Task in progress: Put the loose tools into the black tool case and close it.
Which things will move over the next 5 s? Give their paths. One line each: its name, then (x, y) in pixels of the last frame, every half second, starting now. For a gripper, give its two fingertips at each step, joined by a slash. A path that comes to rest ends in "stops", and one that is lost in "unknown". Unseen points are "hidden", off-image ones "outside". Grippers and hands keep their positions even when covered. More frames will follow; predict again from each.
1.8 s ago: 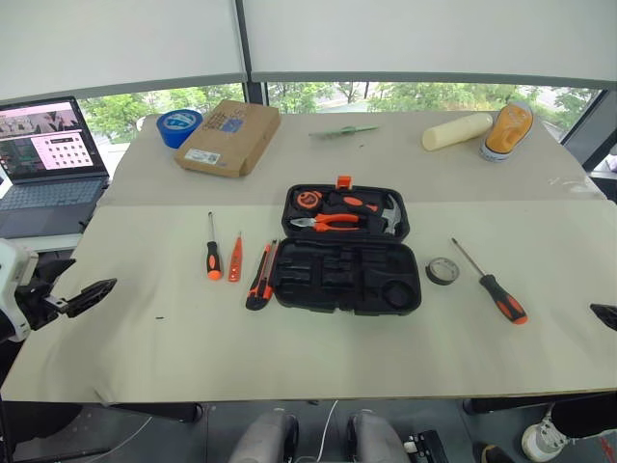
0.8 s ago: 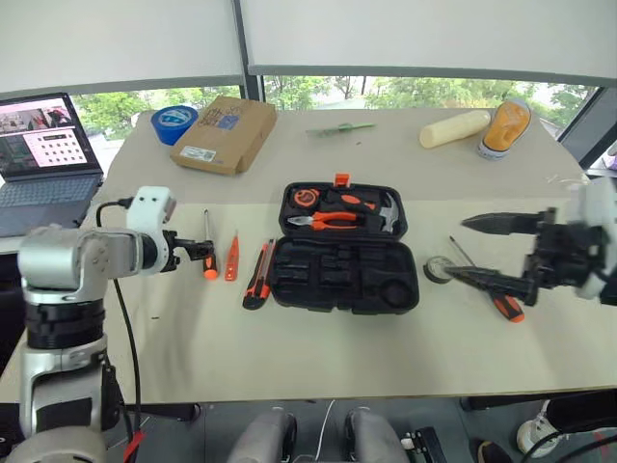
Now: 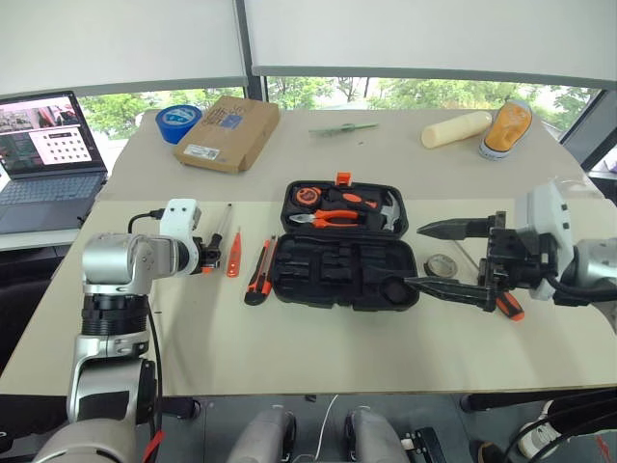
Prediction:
small orange and black screwdriver: (217, 241) (303, 235) (349, 232) (338, 238) (336, 244) stops
large orange and black screwdriver: (493, 284) (493, 284) (493, 284) (493, 284) (493, 284) (493, 284) (493, 284) (493, 284) (493, 284) (489, 281) (481, 259)
left gripper: (216, 252)/(221, 256) (286, 237)/(287, 244) (324, 229)/(322, 238) (318, 235)/(315, 243) (318, 237)/(312, 250) (330, 235)/(325, 241) (331, 241)/(327, 245) (332, 244)/(328, 248) (311, 210)/(311, 234) (295, 222)/(293, 267) (291, 248)/(286, 297)
right gripper: (416, 231)/(403, 281) (443, 237)/(423, 282) (463, 239)/(438, 281) (471, 237)/(443, 277) (471, 234)/(444, 274) (467, 237)/(440, 275) (467, 237)/(440, 275) (471, 244)/(443, 279) (520, 259)/(485, 289) (551, 278)/(513, 299) (535, 270)/(506, 285)

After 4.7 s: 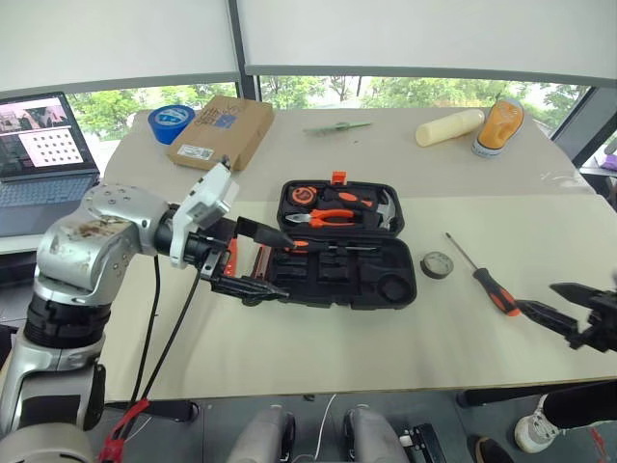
large orange and black screwdriver: (487, 279) (477, 246) (468, 214) (415, 217) (370, 247) (358, 254) (355, 257) (350, 258) (348, 259) (349, 259) (354, 259)
left gripper: (295, 246)/(289, 295) (289, 250)/(283, 298) (283, 253)/(277, 301) (275, 254)/(271, 301) (272, 250)/(270, 297) (272, 246)/(273, 293) (275, 242)/(277, 289) (278, 243)/(279, 291) (278, 243)/(279, 291) (221, 266)/(238, 302) (170, 278)/(194, 292)
right gripper: (550, 287)/(514, 303) (525, 258)/(501, 273) (500, 230)/(488, 243) (448, 227)/(442, 241) (405, 244)/(401, 258) (381, 245)/(380, 257) (362, 245)/(361, 252) (349, 251)/(348, 257) (347, 252)/(346, 257) (352, 241)/(352, 271) (370, 240)/(365, 287)

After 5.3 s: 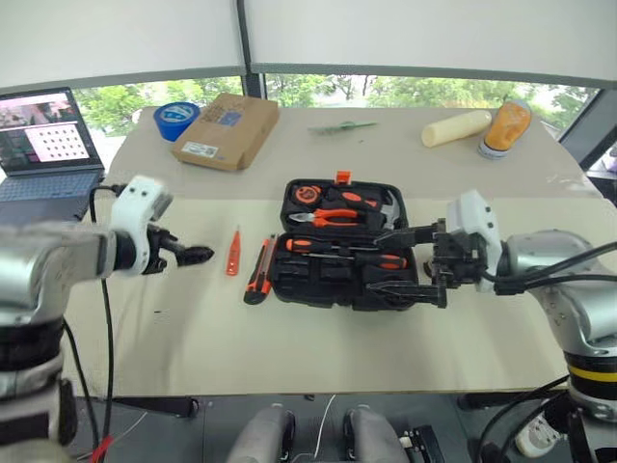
orange voltage tester pen: (235, 257) (231, 252) (226, 248) (238, 219) (309, 250) (319, 263) stops
left gripper: (205, 250)/(214, 254) (213, 248)/(220, 254) (221, 247)/(227, 255) (235, 216)/(241, 226) (302, 247)/(301, 256) (313, 259)/(310, 268) (312, 257)/(309, 265) (312, 254)/(309, 261) (312, 252)/(309, 257) (314, 254)/(311, 259) (313, 257)/(310, 262)
right gripper: (373, 241)/(366, 287) (379, 244)/(369, 289) (384, 248)/(371, 291) (404, 260)/(388, 302) (417, 267)/(398, 308) (419, 268)/(397, 308) (417, 265)/(395, 305) (414, 262)/(393, 302) (412, 258)/(390, 298) stops

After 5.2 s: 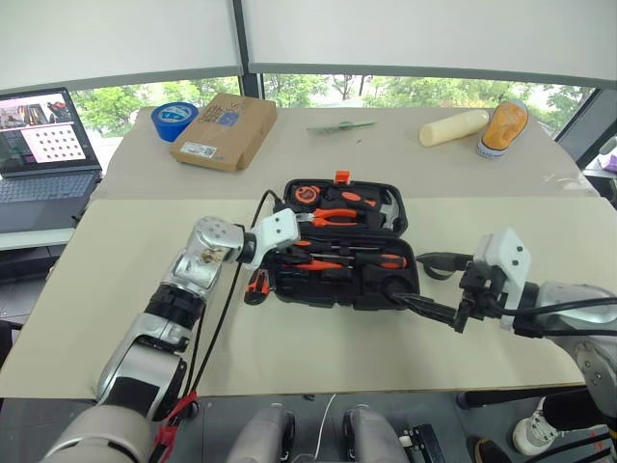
orange and black utility knife: (261, 273) (261, 273) (261, 273) (261, 273) (262, 272) (259, 265) (265, 246) (321, 278) (325, 284) (330, 289) (330, 290)
left gripper: (312, 258)/(309, 262) (273, 242)/(281, 257) (228, 221)/(249, 248) (211, 262)/(239, 288) (252, 286)/(271, 300) (247, 273)/(262, 286) (244, 251)/(252, 264) (292, 276)/(292, 290) (300, 279)/(295, 292) (307, 281)/(298, 295) (311, 282)/(300, 293)
right gripper: (415, 258)/(390, 295) (408, 255)/(387, 293) (399, 250)/(382, 289) (386, 255)/(378, 298) (389, 266)/(376, 312) (392, 263)/(378, 308) (404, 267)/(390, 310) (413, 270)/(400, 314) (416, 271)/(402, 314) stops

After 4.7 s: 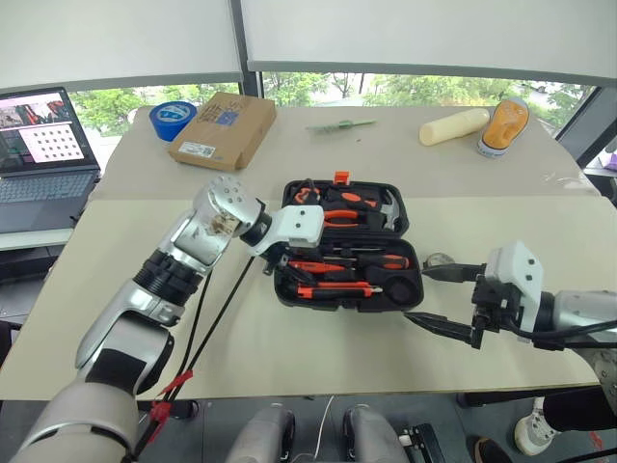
left gripper: (313, 282)/(300, 293) (310, 283)/(300, 293) (307, 284)/(300, 292) (305, 285)/(300, 291) (309, 285)/(304, 292) (313, 285)/(309, 292) (320, 283)/(315, 290) (317, 270)/(313, 286) (287, 240)/(283, 286) (297, 253)/(292, 303) (294, 249)/(292, 298)
right gripper: (420, 272)/(404, 314) (419, 271)/(402, 313) (418, 271)/(401, 312) (417, 270)/(399, 311) (417, 272)/(400, 313) (417, 275)/(400, 315) (420, 278)/(402, 317) (452, 281)/(428, 317) (533, 293)/(498, 321) (475, 267)/(450, 295) (443, 265)/(427, 282)

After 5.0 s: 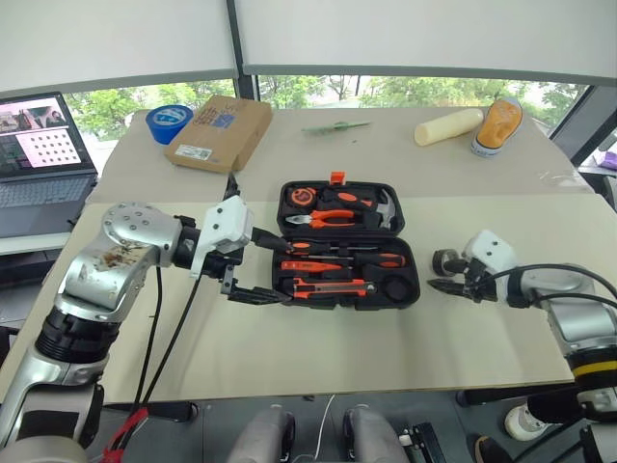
small orange and black screwdriver: (334, 247) (334, 247) (334, 247) (334, 247) (334, 247) (327, 254) (322, 272) (322, 287) (326, 286) (327, 286) (331, 269)
large orange and black screwdriver: (354, 259) (354, 259) (354, 259) (354, 259) (354, 259) (353, 266) (351, 284) (352, 298) (355, 298) (357, 297) (361, 279)
orange voltage tester pen: (314, 264) (314, 264) (314, 264) (314, 264) (314, 264) (310, 273) (307, 294) (306, 310) (309, 310) (310, 309) (318, 292)
orange and black utility knife: (329, 288) (329, 288) (329, 288) (329, 288) (329, 288) (325, 296) (322, 318) (323, 336) (326, 336) (328, 335) (335, 316)
black electrical tape roll: (445, 262) (430, 264) (417, 269) (409, 279) (400, 288) (398, 295) (398, 315) (400, 331) (404, 333) (405, 332) (410, 308)
black tool case: (347, 245) (347, 245) (347, 245) (347, 245) (347, 245) (342, 251) (338, 269) (338, 284) (342, 284) (344, 283) (348, 259)
left gripper: (294, 249)/(292, 298) (295, 254)/(292, 303) (290, 257)/(286, 298) (274, 257)/(271, 279) (258, 257)/(257, 260) (269, 270)/(268, 274) (258, 292)/(257, 297) (254, 298)/(253, 302) (277, 250)/(276, 255) (280, 239)/(279, 245) (278, 219)/(277, 225)
right gripper: (443, 265)/(427, 282) (424, 269)/(411, 280) (416, 268)/(408, 276) (429, 262)/(424, 267) (441, 256)/(440, 258) (413, 269)/(413, 274) (426, 290)/(427, 294) (435, 293)/(435, 296) (403, 232)/(404, 236) (393, 238)/(394, 243) (398, 217)/(399, 223)

